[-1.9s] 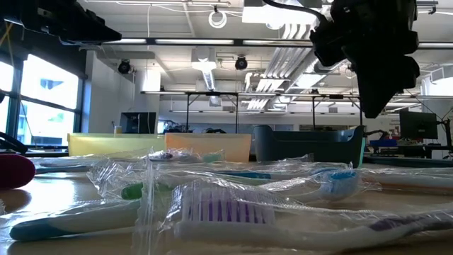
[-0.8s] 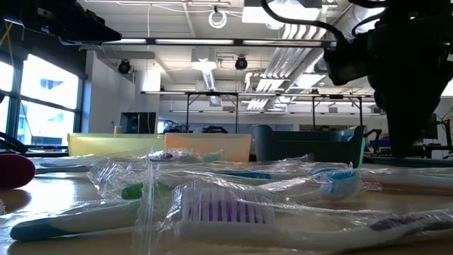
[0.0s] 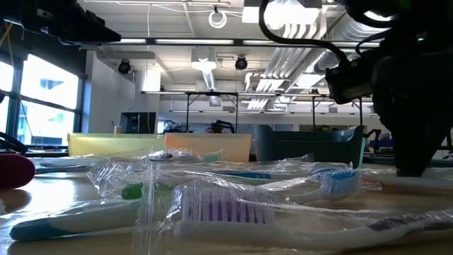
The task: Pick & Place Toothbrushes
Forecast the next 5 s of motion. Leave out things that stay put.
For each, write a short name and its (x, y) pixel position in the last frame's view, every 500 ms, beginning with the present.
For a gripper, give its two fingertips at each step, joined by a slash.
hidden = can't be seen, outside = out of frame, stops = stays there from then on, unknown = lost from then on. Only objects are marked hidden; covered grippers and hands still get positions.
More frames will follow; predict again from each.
wrapped green and white toothbrush: (379, 173) (379, 173) (379, 172) (385, 159) (336, 121) (300, 96) (273, 80) (245, 64) (233, 56) (231, 53) (230, 52)
robot's left gripper: (121, 39)/(121, 39) (121, 39)/(121, 39) (121, 39)/(121, 39) (121, 39)/(121, 39) (121, 39)/(121, 39) (121, 39)/(121, 39) (127, 18)/(127, 18) (143, 20)/(143, 20) (168, 32)/(169, 28) (184, 37)/(183, 29) (210, 38)/(208, 31)
robot's right gripper: (402, 191)/(404, 189) (395, 188)/(396, 187) (391, 179)/(391, 179) (388, 154)/(388, 154) (337, 112)/(337, 112) (285, 89)/(285, 89) (258, 77)/(258, 77) (240, 60)/(240, 60) (237, 56)/(237, 56) (235, 51)/(235, 51) (234, 51)/(234, 51)

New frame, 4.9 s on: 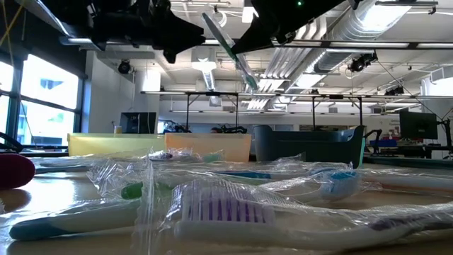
wrapped green and white toothbrush: (230, 52) (230, 52) (230, 52) (230, 52) (231, 52) (220, 72) (207, 96) (206, 112) (207, 126) (209, 138) (212, 142)
robot's left gripper: (206, 39)/(204, 32) (218, 34)/(215, 26) (218, 30)/(217, 27) (218, 30)/(217, 28) (218, 30)/(217, 28) (214, 41)/(214, 40) (197, 75)/(197, 74) (199, 107)/(200, 106) (201, 117)/(202, 116) (199, 121)/(202, 116) (197, 123)/(201, 119)
robot's right gripper: (234, 51)/(234, 51) (234, 51)/(235, 51) (234, 51)/(235, 51) (234, 51)/(234, 51) (231, 46)/(236, 48) (266, 26)/(269, 32) (269, 33)/(272, 38) stops

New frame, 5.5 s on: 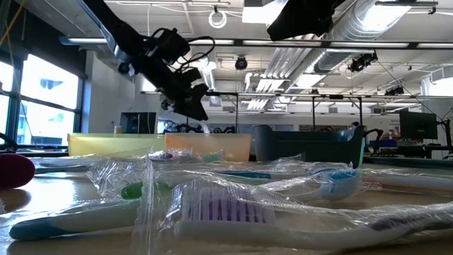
robot's left gripper: (201, 119)/(205, 119) (204, 116)/(209, 116) (204, 117)/(209, 116) (212, 115)/(212, 115) (212, 117)/(213, 116) (215, 98)/(215, 97) (186, 80)/(186, 80) (162, 52)/(162, 52) (157, 53)/(157, 53) (153, 64)/(153, 64) (153, 65)/(153, 65)

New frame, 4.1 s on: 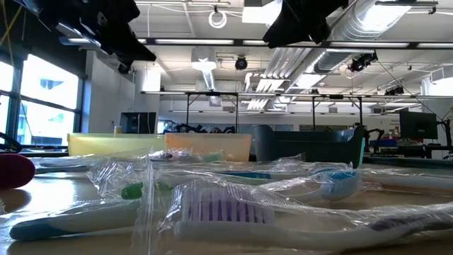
wrapped orange and white toothbrush: (388, 181) (388, 181) (388, 181) (388, 181) (388, 181) (388, 181) (387, 181) (386, 182) (386, 181) (384, 167) (369, 109)
wrapped blue and white toothbrush: (244, 174) (244, 174) (244, 174) (244, 174) (244, 174) (244, 174) (244, 174) (244, 174) (244, 174) (240, 175) (223, 176)
robot's right gripper: (265, 41)/(270, 46) (269, 27)/(270, 28) (268, 49)/(268, 50) (306, 57)/(306, 57) (375, 92)/(375, 92) (399, 156)/(394, 158) (381, 172)/(380, 169) (403, 197)/(401, 193) (402, 197)/(401, 195) (411, 181)/(410, 181) (374, 101)/(374, 101)

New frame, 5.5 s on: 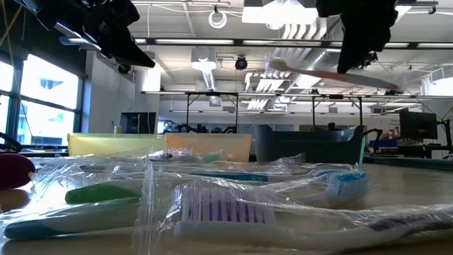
wrapped orange and white toothbrush: (334, 76) (310, 74) (297, 80) (300, 110) hidden hidden hidden hidden hidden hidden hidden
robot's right gripper: (340, 73)/(340, 73) (318, 73)/(318, 73) (305, 80)/(305, 80) (304, 106)/(304, 106) (311, 135)/(311, 135) (317, 150)/(317, 150) (313, 149)/(313, 149) (311, 133)/(311, 131) (297, 91)/(297, 91) (278, 55)/(278, 55) (273, 28)/(273, 28)

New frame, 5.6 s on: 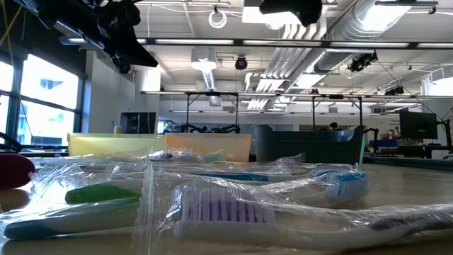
wrapped blue and white toothbrush: (223, 176) (223, 176) (223, 176) (223, 176) (223, 176) (223, 176) (224, 176) (226, 174) (243, 139) (263, 96) (283, 53)
robot's left gripper: (157, 65)/(157, 65) (157, 65)/(157, 65) (157, 65)/(157, 65) (155, 68)/(155, 68) (153, 70)/(153, 70) stops
robot's right gripper: (261, 11)/(261, 11) (249, 37)/(249, 37) (253, 56)/(253, 57) (273, 71)/(273, 73) (299, 93)/(297, 104) (297, 160)/(296, 162) (304, 190)/(302, 188) (303, 194)/(303, 193) (316, 180)/(316, 180) (308, 85)/(308, 85) (319, 54)/(318, 54)

